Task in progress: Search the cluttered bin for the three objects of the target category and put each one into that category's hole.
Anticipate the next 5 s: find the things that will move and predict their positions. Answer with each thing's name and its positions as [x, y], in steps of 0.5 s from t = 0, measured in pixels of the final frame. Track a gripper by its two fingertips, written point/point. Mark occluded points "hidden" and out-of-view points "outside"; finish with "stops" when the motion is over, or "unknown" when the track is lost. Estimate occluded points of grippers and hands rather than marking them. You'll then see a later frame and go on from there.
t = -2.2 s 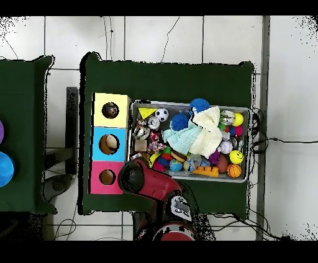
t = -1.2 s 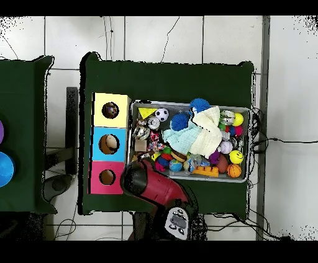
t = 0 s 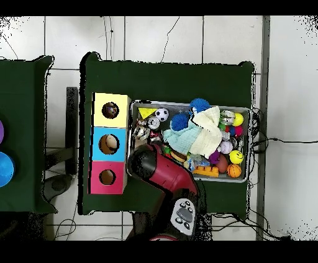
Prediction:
gripper: [162, 138]/[165, 146] [161, 135]/[165, 145] [156, 133]/[159, 143] [155, 131]/[158, 140] [155, 130]/[158, 139] [153, 134]/[156, 143] [151, 136]/[154, 144] [155, 137]/[158, 146] [158, 137]/[160, 146] [154, 138]/[156, 146] [149, 135]/[152, 143]

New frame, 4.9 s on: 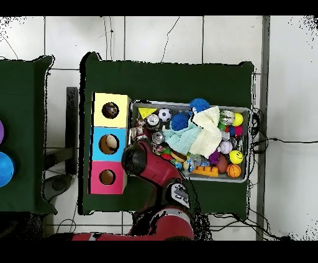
gripper: [147, 135]/[150, 144] [150, 134]/[153, 142] [150, 134]/[153, 143] [147, 140]/[150, 148] [147, 142]/[150, 151] [151, 142]/[154, 151] [152, 143]/[155, 152] [156, 143]/[159, 152] [162, 145]/[164, 153] [159, 150]/[161, 159] [156, 149]/[158, 157]

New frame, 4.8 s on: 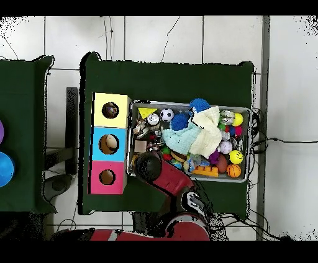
crumpled red and white wrapper: [153, 147] [152, 147] [151, 147] [150, 147] [149, 147] [148, 146] [146, 146] [143, 145] [144, 142] [144, 139] [138, 135]
gripper: [157, 150]/[159, 158] [157, 152]/[157, 154] [155, 152]/[155, 152] [155, 151]/[155, 151] [153, 151]/[153, 151] [154, 151]/[154, 151] [154, 150]/[154, 150] [151, 150]/[151, 150] [152, 147]/[152, 147] [152, 148]/[152, 148] [143, 145]/[143, 145]

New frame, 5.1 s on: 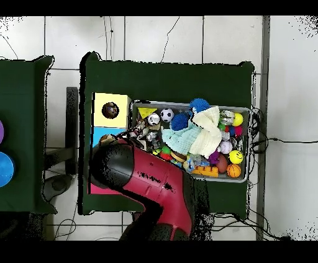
crumpled red and white wrapper: [136, 134] [131, 129] [127, 122] [125, 112] [122, 105] hidden hidden hidden hidden hidden hidden
gripper: [140, 144]/[140, 144] [136, 136]/[136, 136] [136, 130]/[136, 130] [138, 119]/[138, 119] [135, 111]/[135, 111] [133, 105]/[133, 105] [137, 100]/[137, 100] [136, 90]/[136, 90] [131, 83]/[131, 83] stops

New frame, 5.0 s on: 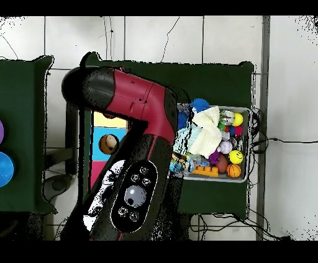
gripper: [131, 84]/[131, 84] [133, 86]/[133, 86] [132, 84]/[132, 84] [125, 78]/[125, 78] [132, 78]/[132, 78] [145, 81]/[145, 81] [134, 90]/[134, 90] [122, 104]/[122, 104] [126, 104]/[126, 104] [128, 103]/[128, 103] [121, 105]/[121, 105]

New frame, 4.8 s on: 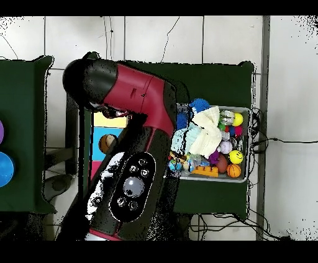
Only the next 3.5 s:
gripper: [123, 104]/[123, 104] [121, 105]/[121, 105] [123, 102]/[123, 102] [127, 98]/[127, 98] [125, 99]/[125, 99] [109, 101]/[109, 101] [93, 100]/[93, 100] [96, 102]/[96, 102]

